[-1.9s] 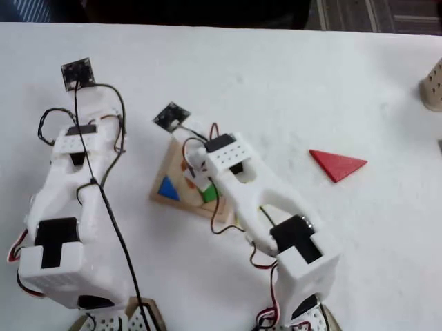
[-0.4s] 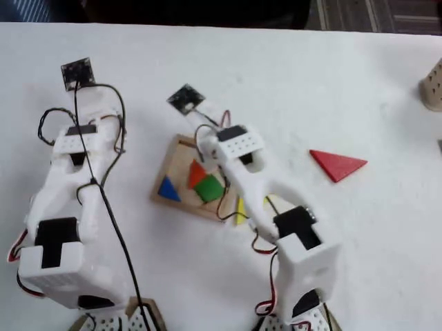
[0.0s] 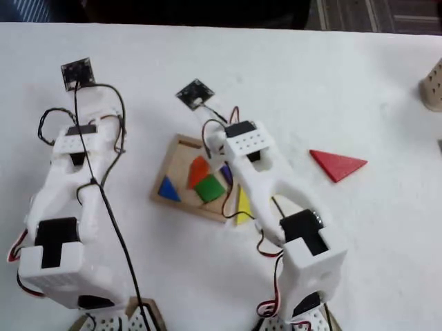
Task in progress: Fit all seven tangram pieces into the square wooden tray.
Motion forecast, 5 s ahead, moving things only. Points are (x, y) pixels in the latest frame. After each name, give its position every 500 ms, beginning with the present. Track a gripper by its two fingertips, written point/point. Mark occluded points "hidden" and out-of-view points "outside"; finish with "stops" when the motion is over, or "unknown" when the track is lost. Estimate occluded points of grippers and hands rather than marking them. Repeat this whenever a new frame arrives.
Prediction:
orange parallelogram: (198, 172) (192, 170) (191, 170) (187, 168) (183, 165) (185, 164) (190, 167) (191, 168) (190, 167) (189, 166) (190, 163)
right gripper: (222, 161)/(215, 167) (203, 181)/(195, 189) (200, 182)/(192, 190) (193, 179)/(185, 187) (191, 171)/(183, 179) (205, 160)/(198, 166) (214, 156)/(206, 162) (202, 171)/(195, 177) (199, 174)/(191, 181) (207, 164)/(200, 170) (200, 175)/(192, 181)

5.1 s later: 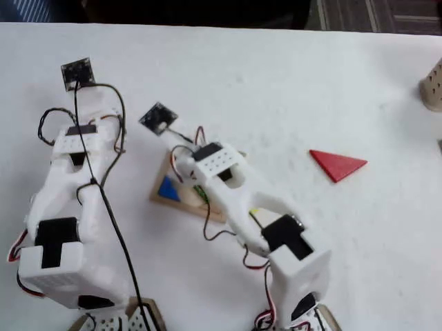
orange parallelogram: (191, 162) (196, 153) stops
right gripper: (198, 178)/(190, 185) (211, 165)/(203, 170) (213, 167)/(205, 173) (216, 172)/(208, 179) (219, 177)/(212, 184) (223, 182)/(215, 189) (221, 179)/(213, 185) (218, 173)/(210, 178) (222, 169)/(215, 174) (232, 166)/(224, 171) (206, 177)/(198, 182)

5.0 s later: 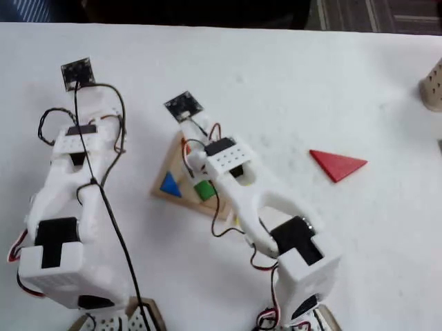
green square: (207, 186) (207, 186) (207, 186) (207, 186) (207, 184) (207, 183) (197, 183) (189, 182) stops
right gripper: (206, 177)/(198, 182) (211, 168)/(202, 173) (210, 173)/(202, 178) (208, 178)/(199, 184) (211, 171)/(202, 176) (219, 175)/(212, 180) (217, 186)/(210, 192) (217, 187)/(209, 193) (228, 201)/(220, 208) (229, 197)/(221, 202) (226, 202)/(219, 207)

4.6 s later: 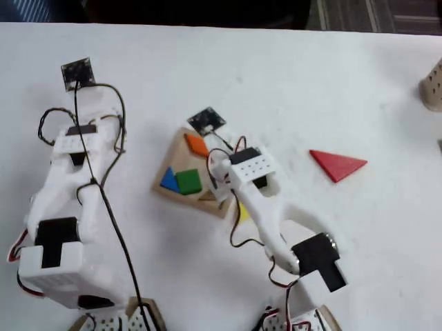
square wooden tray: (202, 172) (201, 171) (201, 171) (201, 171) (201, 171) (201, 171) (201, 171) (201, 166) (199, 158) (193, 150) (193, 150)
orange parallelogram: (199, 148) (199, 148) (199, 148) (199, 148) (199, 148) (199, 148) (199, 148) (197, 143) (194, 135) (190, 127) (190, 127)
green square: (189, 181) (188, 181) (188, 181) (188, 181) (187, 181) (187, 181) (186, 181) (185, 170) (182, 159) (177, 150) (176, 150)
small blue triangle: (169, 181) (169, 181) (169, 181) (169, 181) (169, 181) (169, 181) (169, 181) (170, 177) (169, 170) (164, 159) (164, 159)
small tan triangle: (212, 197) (212, 197) (211, 196) (211, 196) (211, 195) (211, 194) (209, 191) (210, 176) (207, 166) (200, 155) (197, 152)
purple triangle: hidden hidden (231, 158) (231, 158) (231, 158) (231, 158) (231, 158) (231, 152) (230, 146) hidden hidden
right gripper: (229, 194)/(221, 200) (225, 203)/(218, 209) (222, 212)/(215, 219) (219, 210)/(212, 216) (216, 208)/(209, 214) (214, 204)/(206, 210) (212, 203)/(204, 209) (215, 185)/(207, 190) (211, 175)/(203, 179) (204, 165)/(196, 170) (198, 158)/(190, 163)

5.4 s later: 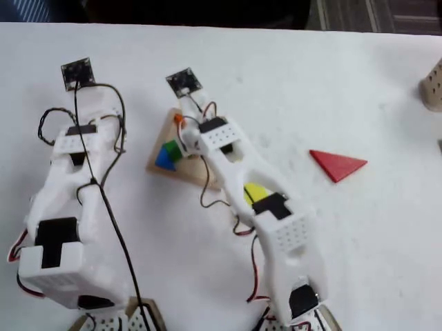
square wooden tray: (193, 150) (192, 151) (190, 152) (190, 155) (198, 169) (204, 181) stops
orange parallelogram: (189, 127) (187, 128) (184, 128) (184, 132) (192, 146) (199, 157) stops
green square: (175, 150) (173, 150) (171, 151) (172, 155) (180, 172) (187, 185) (187, 185) (186, 185) (186, 185) (187, 187) (191, 188)
small blue triangle: (164, 159) (162, 161) (160, 162) (160, 167) (168, 184) (174, 198) stops
small tan triangle: (197, 150) (195, 151) (194, 153) (194, 157) (203, 171) (211, 183) (211, 183) (211, 183) (211, 183) (211, 185) (212, 192)
right gripper: (196, 152)/(188, 157) (195, 160)/(187, 166) (194, 169)/(186, 175) (198, 180)/(190, 186) (223, 199)/(215, 205) (240, 212)/(232, 218) (223, 199)/(214, 203) (209, 187)/(199, 190) (209, 188)/(200, 190) (204, 188)/(194, 189) (205, 187)/(195, 188)

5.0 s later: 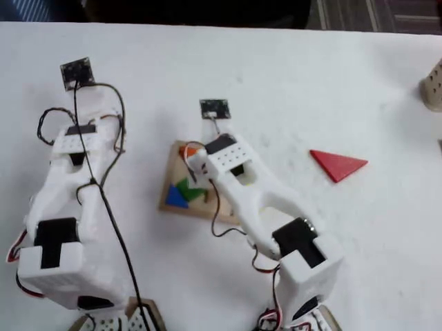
square wooden tray: (204, 181) (204, 181) (204, 181) (204, 182) (202, 177) (199, 171) (196, 165) stops
orange parallelogram: (198, 157) (198, 157) (199, 157) (199, 158) (196, 154) (192, 149) (188, 143) stops
green square: (191, 188) (195, 191) (193, 191) (191, 192) (188, 187) (185, 181) (182, 175) stops
small blue triangle: (175, 198) (175, 198) (174, 198) (174, 199) (172, 194) (170, 188) (168, 183) stops
small tan triangle: (212, 192) (217, 197) (216, 194) (216, 191) (213, 185) (209, 178) (205, 171) stops
right gripper: (205, 187)/(195, 188) (207, 190)/(198, 192) (212, 198)/(203, 202) (217, 207)/(208, 211) (214, 200)/(205, 204) (208, 189)/(200, 194) (203, 178)/(195, 183) (204, 176)/(196, 181) (206, 163)/(197, 167) (211, 169)/(203, 174) (217, 172)/(209, 177)

